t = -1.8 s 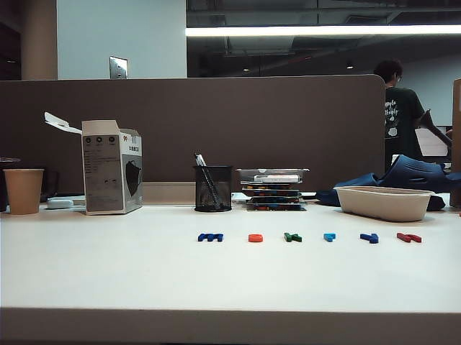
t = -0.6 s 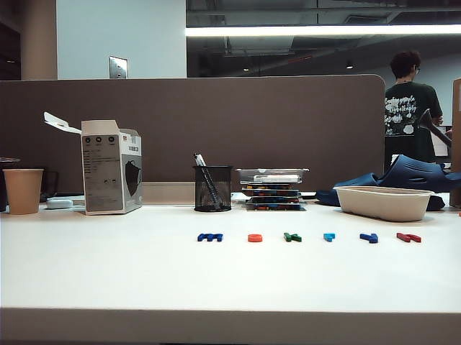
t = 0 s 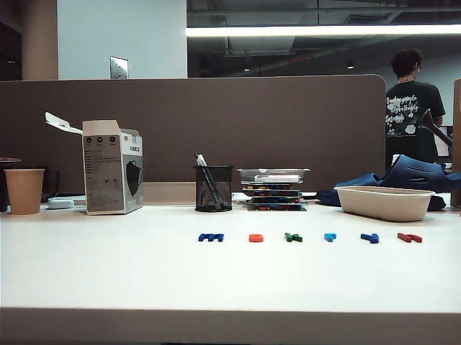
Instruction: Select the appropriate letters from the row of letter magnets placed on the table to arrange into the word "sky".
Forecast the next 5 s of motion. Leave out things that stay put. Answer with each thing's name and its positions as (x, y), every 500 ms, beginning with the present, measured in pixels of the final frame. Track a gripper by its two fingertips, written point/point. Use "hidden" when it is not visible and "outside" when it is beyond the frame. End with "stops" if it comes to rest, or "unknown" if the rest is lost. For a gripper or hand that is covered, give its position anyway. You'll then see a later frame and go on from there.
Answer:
robot's right gripper: outside outside outside outside outside outside outside (279, 118)/(294, 125) (251, 199)/(273, 202) (250, 217)/(272, 219) (248, 234)/(270, 236)

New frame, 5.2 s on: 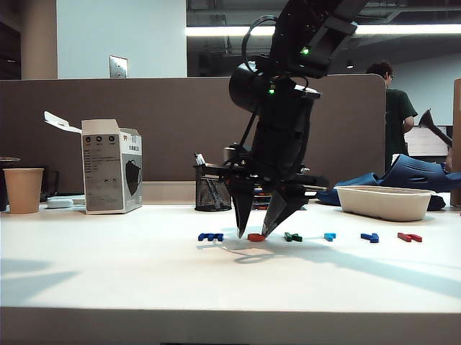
orange letter s magnet: (256, 237) (256, 238) (256, 238) (254, 240) (249, 245) (247, 253) (249, 262) stops
robot's right gripper: (240, 235)/(262, 236) (246, 237)/(261, 237) (250, 237)/(258, 237) (251, 238)/(258, 238) (249, 244)/(257, 244) (247, 257)/(257, 257) (244, 265)/(255, 264) (245, 265)/(256, 264) (239, 264)/(266, 262) (216, 214)/(244, 213) (281, 197)/(303, 194)

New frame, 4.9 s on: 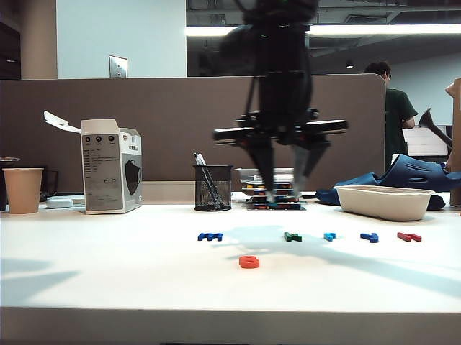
green letter k magnet: (292, 237) (292, 237) (292, 237) (292, 237) (292, 237) (294, 238) (294, 242) (293, 249) (301, 257) (308, 262) (308, 262)
robot's right gripper: (265, 198)/(288, 195) (276, 211)/(298, 210) (281, 234)/(304, 233) (280, 236)/(303, 235) (286, 237)/(300, 236) (289, 236)/(298, 236) (287, 241)/(296, 242) (287, 248)/(297, 247) (289, 259)/(300, 258) (299, 262)/(310, 262) (295, 262)/(306, 262)

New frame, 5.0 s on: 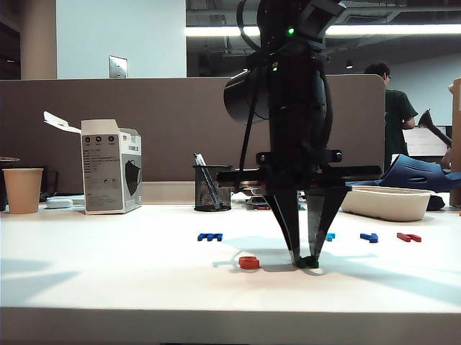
green letter k magnet: (308, 262) (301, 262) stops
robot's right gripper: (295, 262)/(306, 262) (283, 264)/(306, 263) (275, 264)/(312, 263) (286, 261)/(322, 259) (267, 220)/(304, 220) (317, 206)/(349, 204) (344, 205)/(371, 203) (351, 224)/(372, 222) (351, 231)/(369, 228) (350, 231)/(365, 228) (353, 239)/(367, 236)

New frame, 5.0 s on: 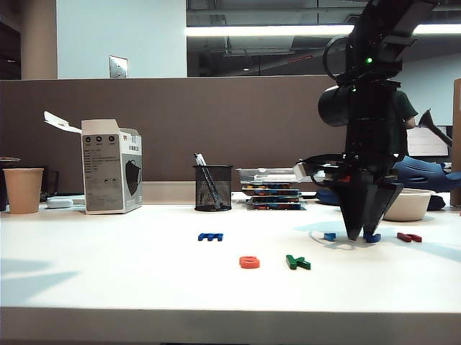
dark blue letter y magnet: (372, 238) (372, 238) (372, 238) (376, 239) (378, 242) (374, 245) (364, 249) (352, 255) (349, 256) (344, 255) (340, 253)
robot's right gripper: (352, 239)/(367, 236) (357, 239)/(367, 236) (360, 238)/(367, 237) (368, 238)/(369, 237) (373, 240)/(374, 240) (358, 244)/(359, 243) (352, 248)/(353, 248) (339, 251)/(340, 251) (338, 256)/(339, 256) (332, 251)/(333, 251) (329, 251)/(331, 251)

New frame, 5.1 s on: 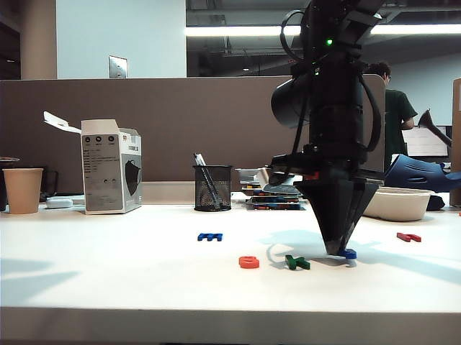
dark blue letter y magnet: (345, 253) (347, 255) (350, 267) stops
robot's right gripper: (333, 251)/(335, 251) (336, 252)/(337, 252) (337, 262)/(344, 262) (330, 258)/(339, 258) (304, 192)/(305, 192) (369, 41)/(369, 41) outside outside outside outside outside

